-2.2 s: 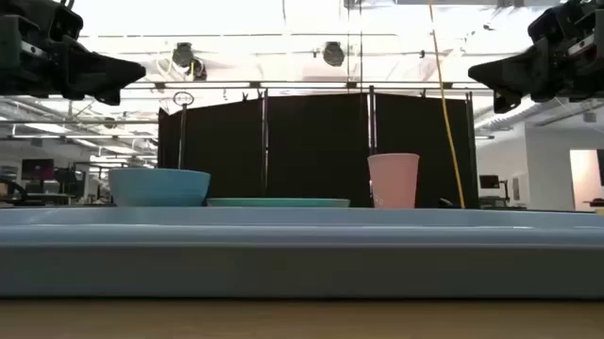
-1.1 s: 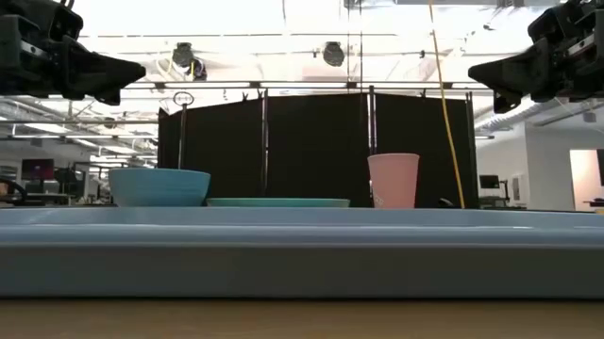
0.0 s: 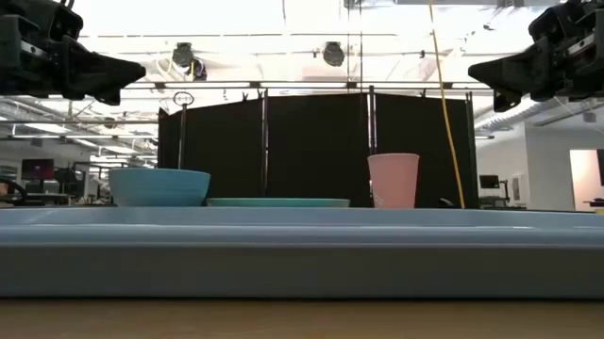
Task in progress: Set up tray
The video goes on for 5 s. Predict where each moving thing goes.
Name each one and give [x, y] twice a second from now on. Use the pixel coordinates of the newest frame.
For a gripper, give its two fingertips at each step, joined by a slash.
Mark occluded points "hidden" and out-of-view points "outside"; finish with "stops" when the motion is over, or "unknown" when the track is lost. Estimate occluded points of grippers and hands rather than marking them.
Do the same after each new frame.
robot's left gripper: [143, 71]/[138, 68] [143, 71]/[138, 68] [143, 71]/[138, 68] [143, 53]/[138, 49] [140, 18]/[137, 13] [140, 21]/[137, 15] [129, 2]/outside [139, 25]/[138, 19] [140, 30]/[140, 25] stops
robot's right gripper: [471, 92]/[471, 92] [471, 62]/[471, 62] [468, 48]/[468, 48] [469, 29]/[469, 29] [437, 13]/[437, 13] [344, 46]/[344, 46] [314, 128]/[314, 128] [294, 160]/[294, 160] [296, 165]/[296, 164] [305, 182]/[304, 176] [319, 199]/[318, 193]

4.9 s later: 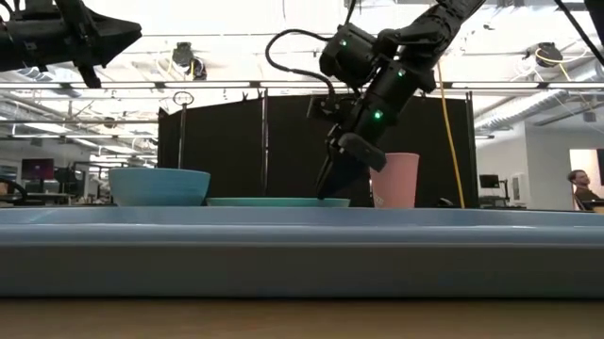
teal plate: [277, 206] [277, 206] [277, 206] [277, 206] [295, 203] [307, 203] [297, 182] [287, 145] [282, 130] [285, 131] [293, 146]
robot's left gripper: [141, 31]/[140, 26] [141, 33]/[141, 27] [143, 36]/[143, 31] [143, 37]/[143, 31] [143, 37]/[143, 31] [143, 37]/[143, 32] [144, 38]/[143, 33] [144, 40]/[144, 35] stops
robot's right gripper: [318, 198]/[317, 192] [315, 203]/[315, 198] [314, 203]/[314, 198] [312, 206]/[312, 204] [310, 219]/[310, 217] [303, 209]/[303, 209] [294, 195]/[294, 195] [291, 136]/[291, 136] [299, 105]/[299, 105] [331, 97]/[331, 97] [360, 106]/[360, 106]

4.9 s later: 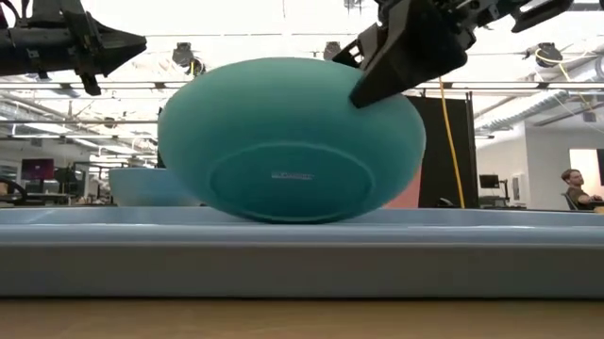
teal plate: [292, 141] [301, 166] [319, 171] [320, 178] [322, 188] [324, 204] stops
robot's right gripper: [349, 100]/[349, 100] [389, 148]/[389, 148] [440, 161]/[437, 163] [454, 161]/[449, 163] [457, 133]/[418, 158] [366, 91]/[346, 105] [347, 107]/[344, 105] [363, 143]/[364, 137] [387, 126]/[391, 120] [385, 138]/[389, 136] [386, 163]/[389, 162]

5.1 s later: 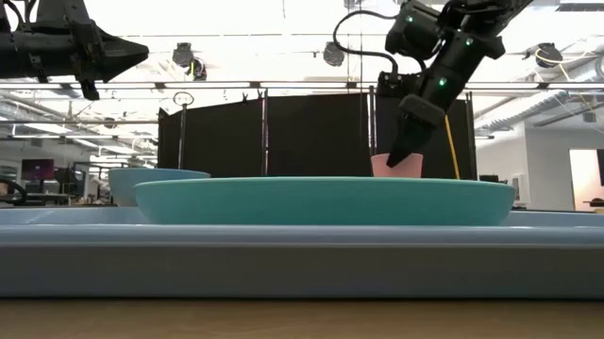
pink cup: [397, 185] [400, 185] [393, 172] [399, 138] [412, 149] [425, 160] [438, 171] stops
robot's right gripper: [388, 166]/[391, 164] [391, 167]/[391, 167] [385, 153]/[385, 153] [395, 112]/[395, 112] [417, 109]/[417, 109] [430, 134]/[430, 134] [427, 144]/[427, 144] [425, 140]/[423, 143] [420, 135]/[418, 140] [417, 102]/[413, 110] [340, 41]/[336, 46]

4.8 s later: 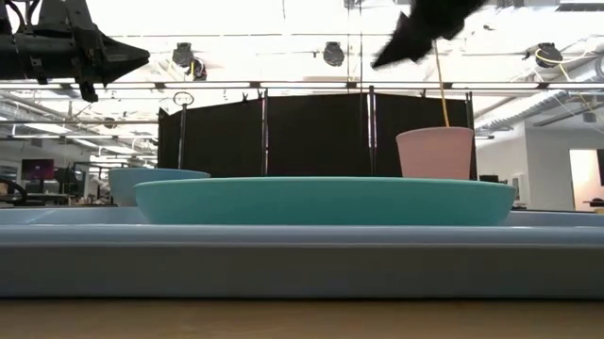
blue bowl: [159, 192] [159, 192] [159, 192] [159, 192] [159, 192] [159, 192] [159, 192] [161, 191] [166, 190] [189, 159] [217, 120]
robot's left gripper: [148, 57]/[148, 53] [148, 57]/[148, 53] [152, 73]/[153, 69] [165, 120]/[166, 118] [177, 137]/[177, 135] [173, 152]/[175, 149] [170, 171]/[173, 173] [170, 174]/[171, 176] [172, 173]/[172, 173] [195, 137]/[195, 137] [203, 59]/[203, 59]
robot's right gripper: [374, 53]/[370, 61] [303, 76]/[299, 79] [297, 73]/[295, 75] [303, 74]/[301, 77] [306, 82]/[305, 84] [307, 82]/[305, 84] [307, 82]/[305, 84] [307, 82]/[305, 84] [307, 82]/[305, 84] [307, 78]/[307, 79] [328, 29]/[326, 34]

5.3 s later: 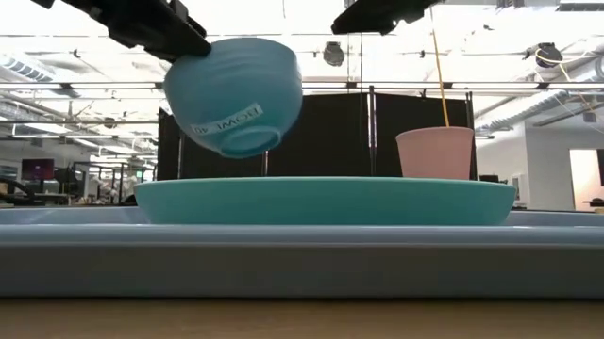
blue bowl: [234, 97] [257, 113] [279, 129] [302, 145] [311, 142] [321, 138] [324, 143] [322, 151] [321, 154] stops
robot's left gripper: [212, 51]/[211, 50] [237, 64]/[236, 63] [250, 89]/[249, 89] [260, 103]/[259, 103] [258, 87]/[257, 87] [272, 87]/[271, 86] [276, 105]/[274, 104] [280, 104]/[278, 103] [281, 109]/[259, 98] [244, 22]/[223, 6] [242, 36]/[235, 31]
robot's right gripper: [334, 22]/[332, 27] [335, 25]/[333, 30] [335, 25]/[333, 30] [336, 27]/[334, 31] [336, 27]/[334, 31] [336, 27]/[334, 31] [336, 28]/[334, 32] [336, 28]/[334, 32] [337, 28]/[334, 33] [338, 25]/[336, 30] [394, 12]/[389, 19]

